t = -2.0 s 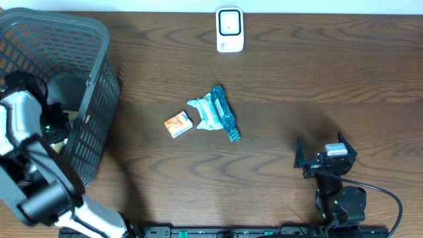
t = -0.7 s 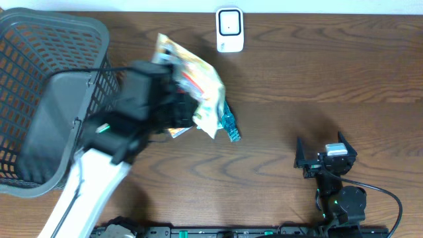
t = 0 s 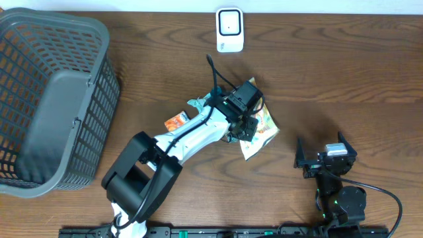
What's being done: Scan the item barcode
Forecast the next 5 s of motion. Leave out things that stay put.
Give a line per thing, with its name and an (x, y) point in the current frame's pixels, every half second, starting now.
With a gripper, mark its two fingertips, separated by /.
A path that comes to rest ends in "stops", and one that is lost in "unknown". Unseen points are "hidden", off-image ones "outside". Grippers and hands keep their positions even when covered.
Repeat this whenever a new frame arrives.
robot's left gripper: (245, 131)/(248, 132) (240, 124)/(256, 130) (215, 77)/(243, 87) (116, 16)/(173, 17) (118, 31)/(169, 40) (77, 54)/(136, 61) outside/(59, 121) outside outside outside (11, 153)/(68, 138)
robot's right gripper: (299, 137)/(336, 133) (299, 137)/(336, 133) (299, 137)/(336, 133) (299, 137)/(336, 133) (299, 137)/(336, 133) (299, 137)/(336, 133) (290, 138)/(320, 134) (273, 151)/(289, 142) (270, 150)/(288, 144) (250, 116)/(277, 111) (222, 113)/(248, 105)

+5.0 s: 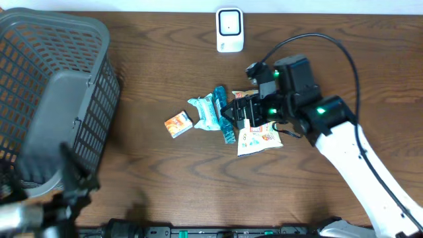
teal mouthwash bottle: (224, 114) (224, 114) (224, 114) (227, 114) (235, 112) (235, 108) (233, 106) (230, 111) (233, 107) (239, 82) (241, 35)
robot's left gripper: (4, 157)/(63, 143) (78, 126)/(121, 120) (94, 130)/(133, 125) (104, 137)/(140, 132) (105, 139)/(141, 135) (111, 164)/(145, 160) (113, 178)/(146, 174) stops
robot's right gripper: (222, 112)/(249, 104) (208, 135)/(236, 129) (212, 125)/(243, 122) (223, 119)/(241, 120) (229, 120)/(238, 121) (233, 119)/(240, 118) (236, 119)/(241, 116) (233, 123)/(236, 119) (235, 128)/(238, 126) (243, 92)/(250, 87) (242, 52)/(252, 47)

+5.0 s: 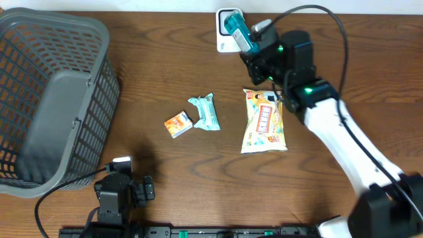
teal mouthwash bottle: (241, 35) (237, 36) (245, 31) (260, 24) (295, 29) (406, 79) hidden hidden hidden hidden hidden
robot's right gripper: (242, 52)/(252, 47) (237, 43)/(247, 39) (229, 27)/(238, 22) (232, 27)/(239, 22) (312, 40)/(318, 35) (399, 108)/(413, 110) outside (393, 47)/(420, 67) (385, 23)/(417, 47) (312, 55)/(342, 65) (236, 95)/(269, 90)

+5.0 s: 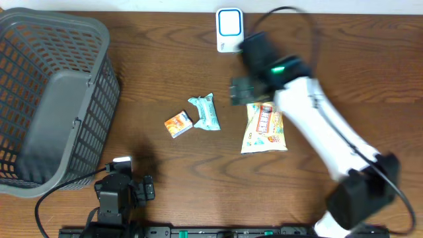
yellow snack bag: (264, 122) (267, 120) (267, 119) (257, 119) (225, 113) (220, 111) (245, 105) (271, 97) (286, 87) (262, 59) (229, 26)
robot's right gripper: (236, 95)/(269, 90) (245, 121)/(268, 116) (262, 120)/(262, 120) (235, 122)/(235, 122) (215, 117)/(215, 117) (215, 115)/(215, 115) (239, 98)/(239, 98) (273, 80)/(273, 80) (290, 74)/(290, 74) (257, 64)/(257, 64) (221, 16)/(222, 16)

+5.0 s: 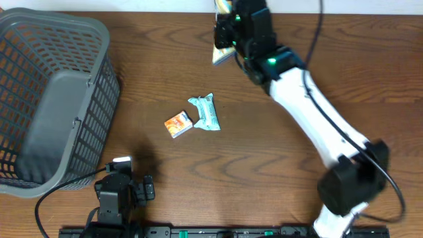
yellow snack bag: (229, 26) (225, 23) (222, 8) (298, 34) (387, 71) (395, 120) stops
robot's right gripper: (221, 16)/(222, 16) (219, 20)/(219, 20) (219, 1)/(219, 1) (276, 34)/(276, 34) (381, 75)/(381, 75) (398, 118)/(398, 118) (361, 48)/(388, 72) (215, 79)/(245, 75) (192, 95)/(210, 89) (200, 112)/(212, 106) (206, 112)/(206, 112)

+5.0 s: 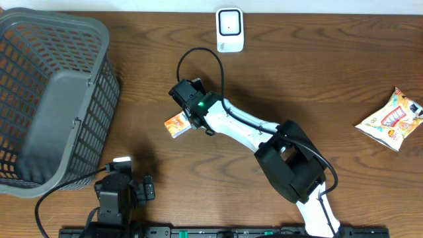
light teal wipes packet: hidden hidden (247, 116) (254, 114) (254, 115) (245, 122) (236, 129) (227, 127) (223, 124) stops
robot's right gripper: (206, 112)/(206, 112) (220, 106)/(221, 106) (246, 118)/(246, 119) (252, 115)/(253, 115) (252, 115)/(252, 115) (252, 115)/(252, 115) (248, 119)/(252, 107) (224, 146)/(238, 127) (224, 120)/(224, 120) (222, 122)/(222, 122) (229, 113)/(229, 113)

